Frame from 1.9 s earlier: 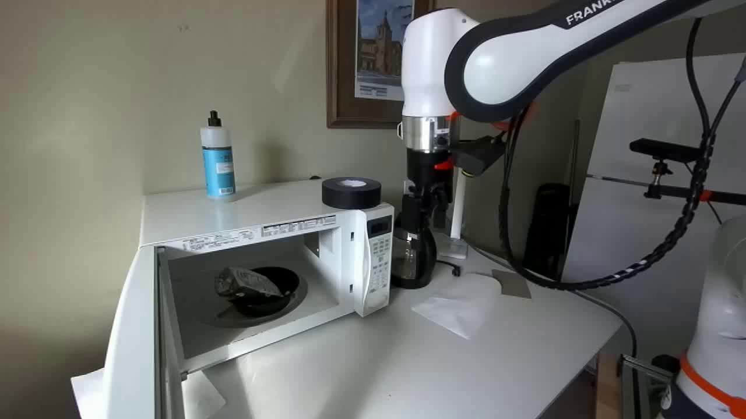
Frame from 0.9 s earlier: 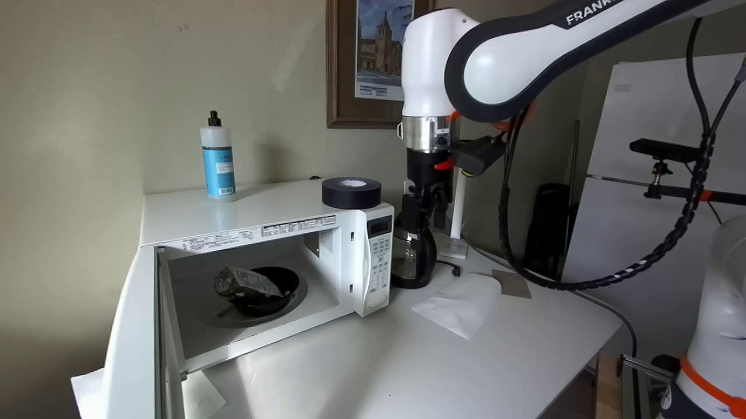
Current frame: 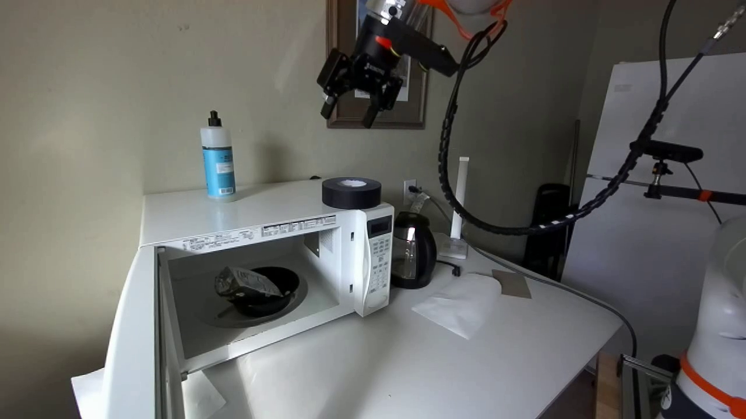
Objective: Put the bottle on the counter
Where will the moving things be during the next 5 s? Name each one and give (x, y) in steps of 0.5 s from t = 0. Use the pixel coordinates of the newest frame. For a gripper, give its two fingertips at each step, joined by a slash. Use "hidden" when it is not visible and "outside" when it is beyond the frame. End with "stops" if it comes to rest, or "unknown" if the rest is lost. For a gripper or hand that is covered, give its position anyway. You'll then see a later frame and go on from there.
bottle with blue label: (218, 161) (218, 161) (218, 161) (218, 161) (218, 161) (218, 161) (218, 161) (218, 161) (218, 161) (218, 158) (220, 124)
gripper: (365, 127)/(328, 119) (353, 116)/(314, 105) (337, 104)/(301, 93) (290, 93)/(259, 95) (269, 97)/(235, 99) (251, 113)/(214, 114) (234, 121)/(195, 122) (235, 129)/(196, 130) (236, 133)/(197, 135) (230, 135)/(202, 136) (221, 93)/(191, 90)

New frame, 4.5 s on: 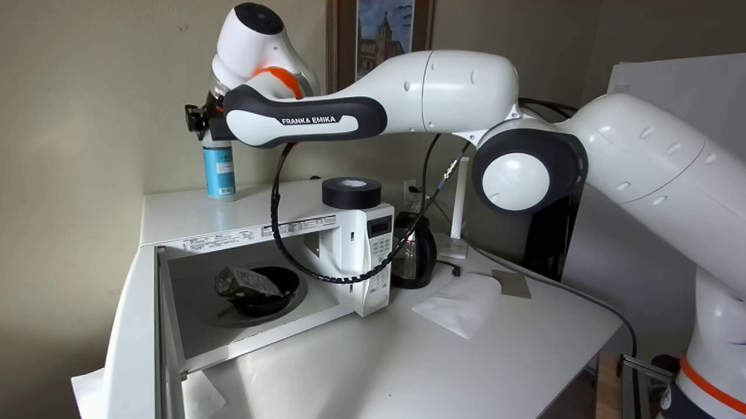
bottle with blue label: (218, 161) (220, 126) (221, 92) (231, 62) (258, 57) (275, 78) (313, 116) (362, 152) (398, 179) (405, 184) (412, 214)
gripper: (230, 135)/(202, 136) (221, 98)/(191, 96) (208, 38)/(177, 25) (242, 41)/(212, 27) (264, 31)/(233, 16) (268, 43)/(238, 31) (313, 96)/(289, 93) (360, 125)/(335, 128) (402, 153)/(375, 161) (405, 152)/(377, 160) (412, 177)/(383, 182)

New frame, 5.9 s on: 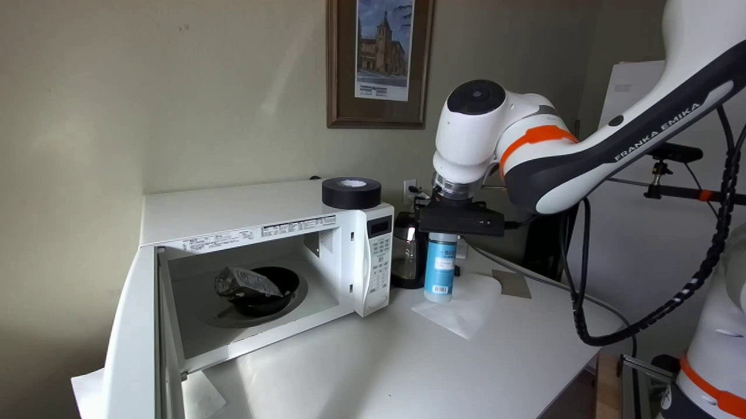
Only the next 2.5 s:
bottle with blue label: (441, 262) (457, 250) (473, 270) (464, 287) (452, 301) (452, 301)
gripper: (457, 230)/(429, 228) (472, 222)/(445, 219) (491, 244)/(464, 239) (478, 276)/(454, 268) (471, 278)/(441, 268) (459, 262)/(426, 250)

